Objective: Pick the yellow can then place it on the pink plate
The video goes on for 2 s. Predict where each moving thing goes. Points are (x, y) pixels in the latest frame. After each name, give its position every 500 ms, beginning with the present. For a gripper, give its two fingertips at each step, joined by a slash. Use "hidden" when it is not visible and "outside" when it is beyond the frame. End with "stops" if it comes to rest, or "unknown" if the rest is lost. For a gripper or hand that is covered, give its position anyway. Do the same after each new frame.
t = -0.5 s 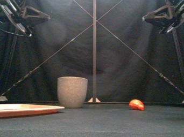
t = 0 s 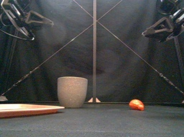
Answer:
left gripper: (53, 24)/(53, 25) (54, 24)/(53, 26) (54, 25)/(53, 26) (54, 26)/(53, 27) (54, 27)/(53, 29)
right gripper: (142, 33)/(143, 35) (155, 55)/(154, 56) (167, 77)/(164, 76) (177, 95)/(175, 94) (183, 109)/(183, 107)

